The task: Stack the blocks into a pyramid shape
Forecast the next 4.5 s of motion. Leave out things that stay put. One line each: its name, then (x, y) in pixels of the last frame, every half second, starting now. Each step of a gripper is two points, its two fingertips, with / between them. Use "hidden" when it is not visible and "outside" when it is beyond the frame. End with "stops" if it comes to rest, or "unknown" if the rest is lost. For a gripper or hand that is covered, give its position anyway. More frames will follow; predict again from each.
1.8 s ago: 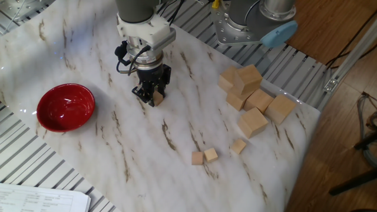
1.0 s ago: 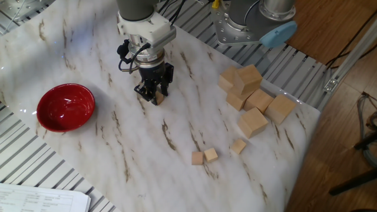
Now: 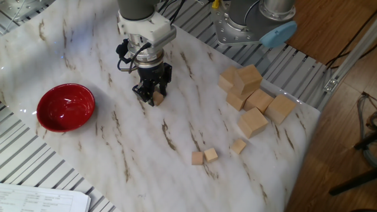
gripper: (165, 95)/(153, 105) (166, 92)/(152, 104) (166, 86)/(151, 99) (167, 77)/(151, 89) (172, 87)/(156, 94) (183, 104)/(166, 109) (194, 124)/(177, 127) (199, 133)/(183, 136) (201, 131)/(186, 135) (203, 136)/(187, 141)

